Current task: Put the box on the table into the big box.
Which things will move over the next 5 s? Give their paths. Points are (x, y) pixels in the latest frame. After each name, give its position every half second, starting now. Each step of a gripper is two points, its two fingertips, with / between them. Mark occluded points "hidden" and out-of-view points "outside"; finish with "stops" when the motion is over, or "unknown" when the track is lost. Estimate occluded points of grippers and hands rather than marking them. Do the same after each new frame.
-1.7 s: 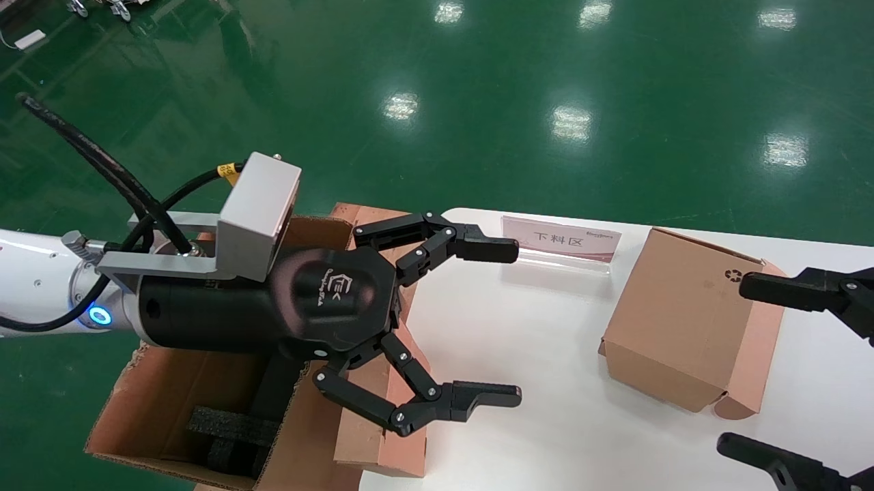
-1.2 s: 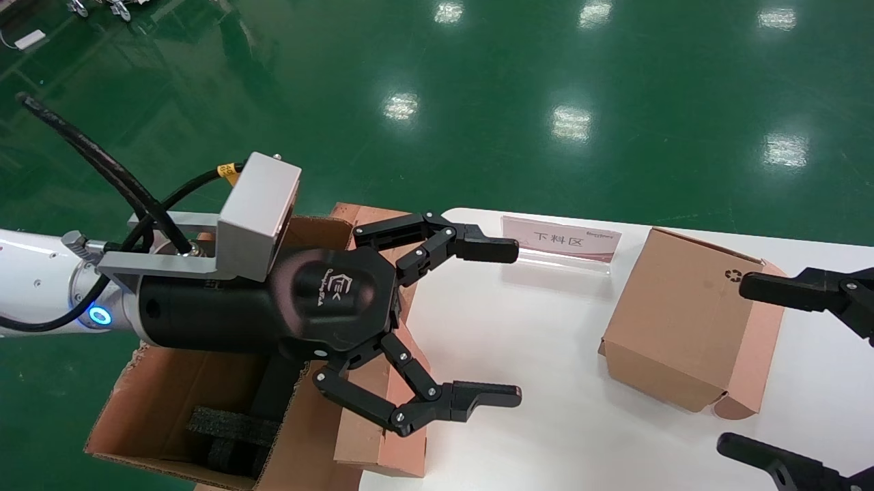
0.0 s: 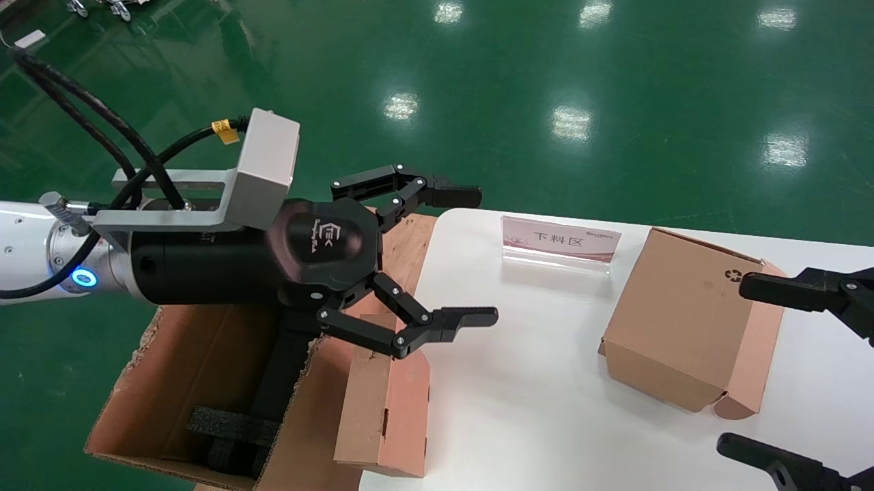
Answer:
robot's left gripper: (479, 307)/(470, 207) (459, 272)/(443, 194) (441, 292)/(421, 233) (408, 308)/(381, 261) (390, 310)/(356, 266) (377, 347)/(339, 306) (373, 381)/(328, 342) (391, 405)/(341, 369) (402, 414)/(350, 380) (403, 421)/(351, 388) (403, 426)/(351, 393)

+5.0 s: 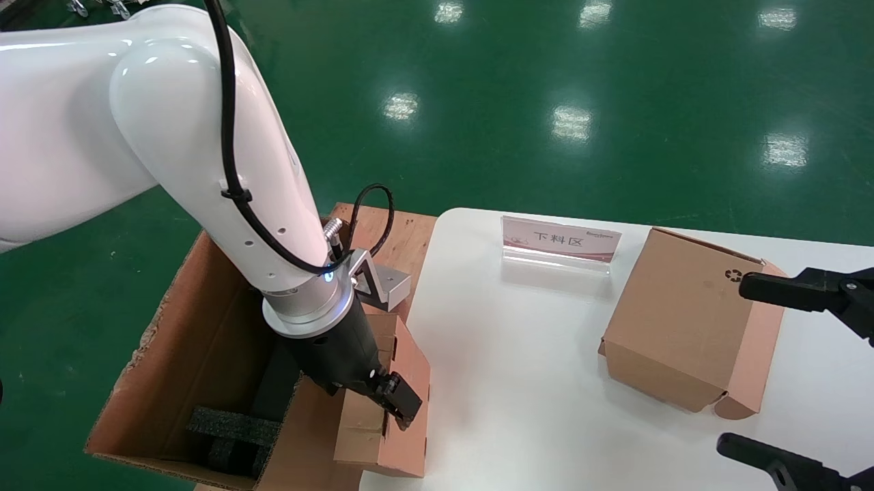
narrow brown cardboard box: (385, 394) (385, 394) (383, 391) (382, 390) (384, 391) (394, 348) (399, 227) (337, 112) (261, 68) (167, 91) (139, 147)
robot's left gripper: (403, 426)/(351, 393) (403, 427)/(351, 394) (400, 426)/(356, 398) (391, 421)/(366, 406) (386, 416)/(373, 408) (398, 362)/(387, 356) (392, 235)/(381, 231) (319, 115)/(308, 110) (235, 64)/(224, 58) (149, 86)/(137, 81) (123, 149)/(112, 145)
robot's right gripper: (832, 474)/(840, 316) (832, 474)/(840, 316) (832, 474)/(840, 316) (832, 474)/(840, 316) (832, 473)/(840, 316) (822, 461)/(831, 321) (799, 420)/(806, 341) (791, 388)/(793, 365) (791, 380)/(792, 372) (791, 381)/(792, 371) (793, 403)/(798, 353)

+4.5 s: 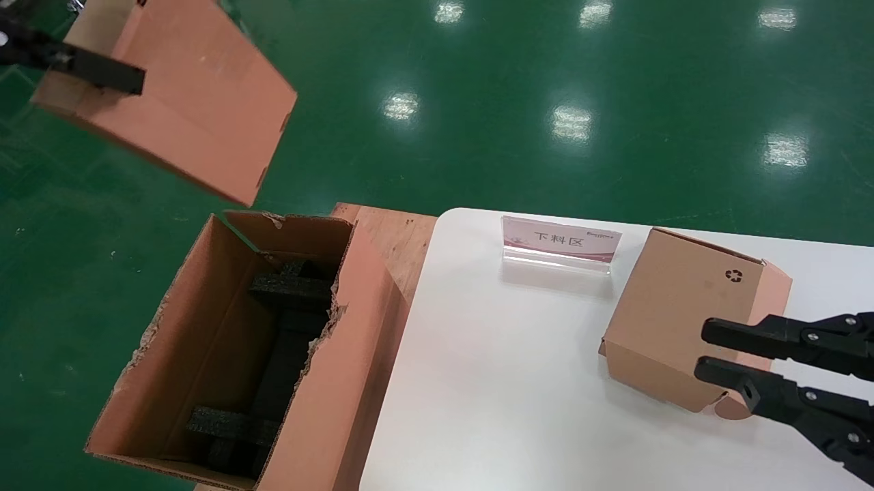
narrow brown cardboard box: (167, 91) (139, 147) (123, 228) (116, 292) (131, 322) (171, 313) (199, 305) (199, 314) (199, 323) (192, 310) (189, 307)
robot's left gripper: (149, 86)/(137, 81) (123, 149)/(112, 145) (112, 227)/(101, 223) (99, 293)/(88, 290) (120, 313)/(111, 310) (161, 305)/(153, 302) (195, 304)/(188, 302) (195, 320)/(188, 318) (189, 322)/(182, 319) (180, 307)/(173, 305) (178, 306)/(171, 304)
robot's right gripper: (791, 381)/(792, 371) (793, 403)/(798, 353) (810, 442)/(818, 329) (828, 468)/(836, 318) stops

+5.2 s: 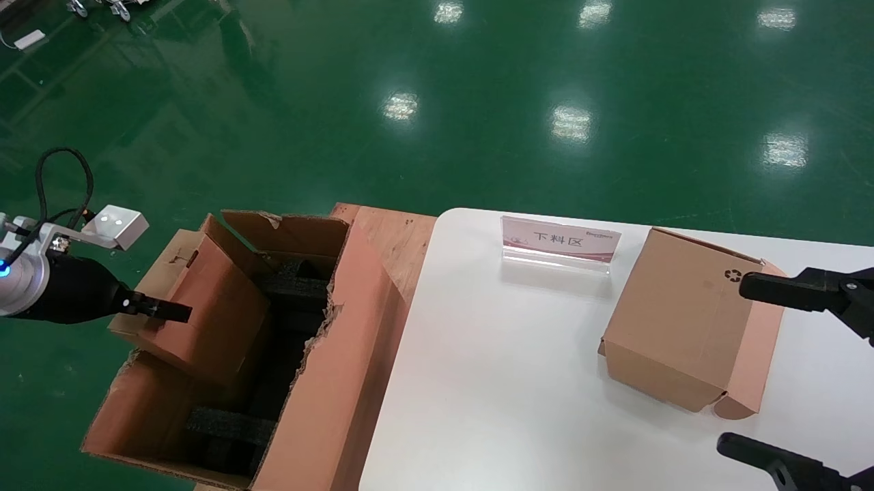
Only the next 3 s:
narrow brown cardboard box: (190, 310) (191, 321) (194, 331) (200, 336) (221, 351) (243, 366) (255, 375)
robot's left gripper: (176, 310)/(169, 308) (176, 321)/(170, 318) (182, 330)/(175, 328) (184, 333)/(177, 331) (185, 335)/(174, 331) (191, 337)/(166, 327) unknown

